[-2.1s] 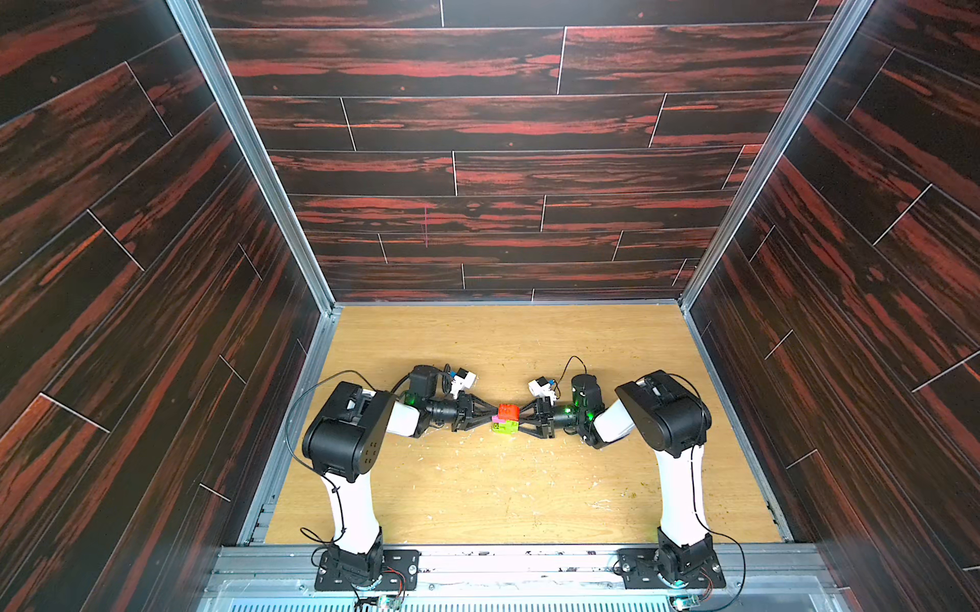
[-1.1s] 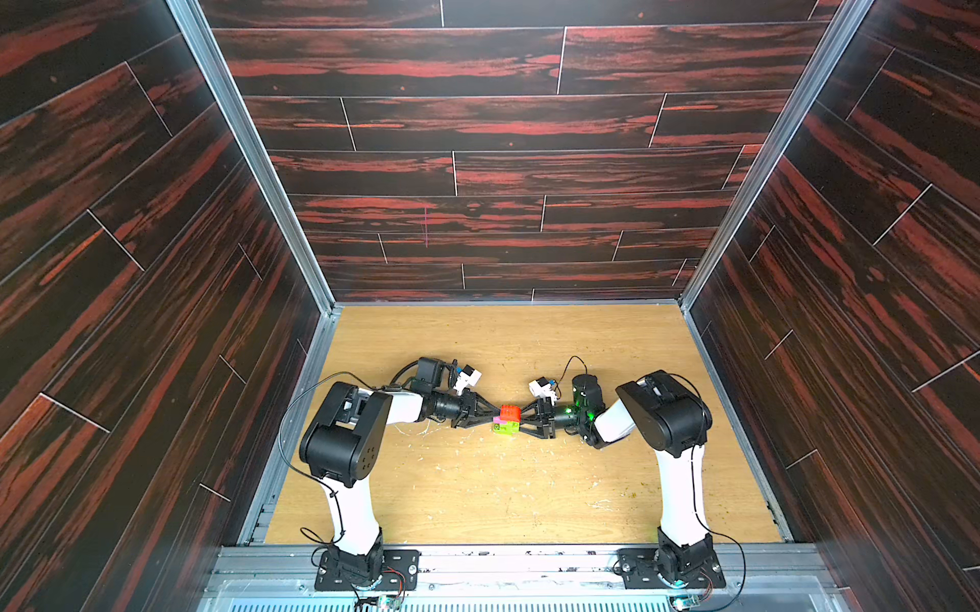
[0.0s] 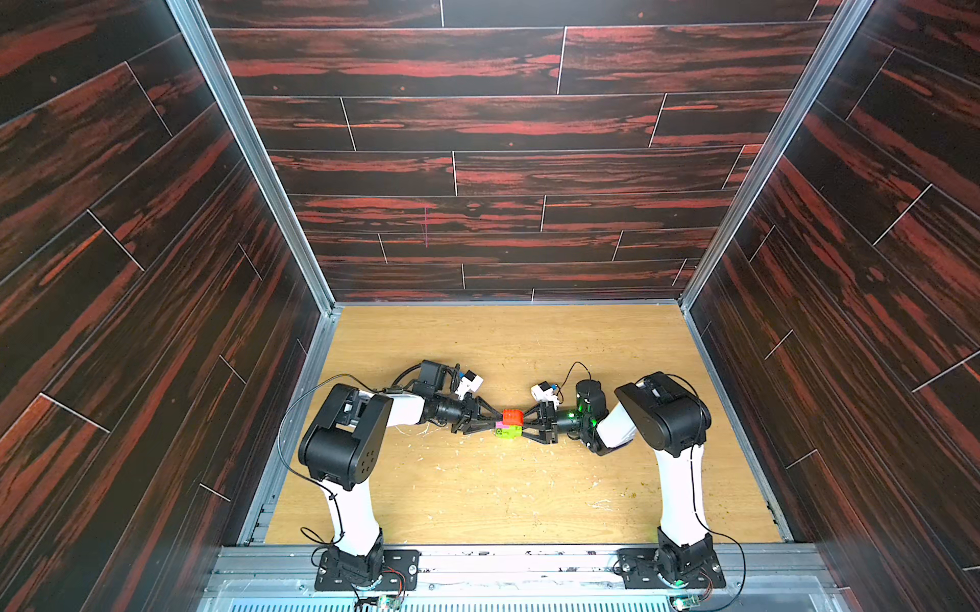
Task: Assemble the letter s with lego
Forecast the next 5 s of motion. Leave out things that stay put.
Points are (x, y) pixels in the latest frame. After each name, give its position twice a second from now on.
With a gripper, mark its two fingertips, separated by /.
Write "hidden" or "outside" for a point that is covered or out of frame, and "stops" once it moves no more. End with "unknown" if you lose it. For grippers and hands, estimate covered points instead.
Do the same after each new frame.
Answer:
red, pink and lime green lego assembly: (510, 424) (510, 424) (509, 424) (508, 423) (508, 422) (508, 422) (508, 423) (498, 425) (485, 426) (475, 428) (477, 427)
robot's left gripper: (495, 425)/(502, 418) (494, 424)/(502, 416) (489, 425)/(499, 416) (469, 417)/(484, 410) (440, 408)/(463, 409) (437, 412)/(461, 413) (438, 414)/(461, 415) (435, 414)/(459, 415) (420, 409)/(444, 407) stops
robot's right gripper: (514, 422)/(516, 432) (516, 422)/(517, 432) (521, 423)/(522, 433) (544, 411)/(548, 420) (532, 417)/(540, 401) (512, 436)/(517, 409) (507, 433)/(510, 418) (499, 432)/(500, 422) (479, 424)/(480, 421) (475, 426)/(478, 428) (481, 423)/(488, 427)

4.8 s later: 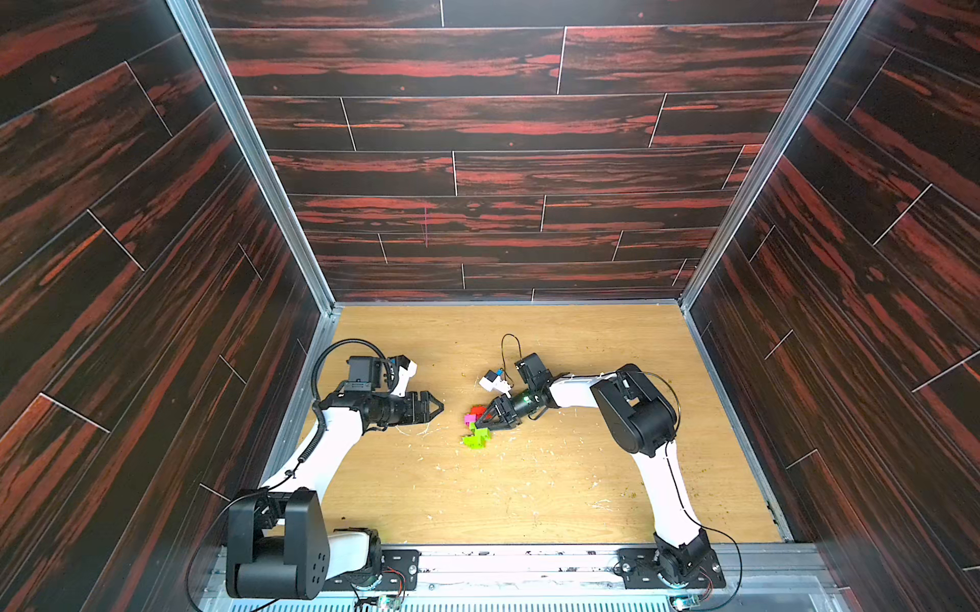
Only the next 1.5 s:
robot's left gripper: (417, 410)/(442, 407) (414, 411)/(439, 408) (359, 406)/(397, 399) (341, 398)/(379, 386)
robot's right gripper: (477, 425)/(482, 428) (500, 424)/(509, 427) (569, 383)/(587, 376) (617, 383)/(652, 383)

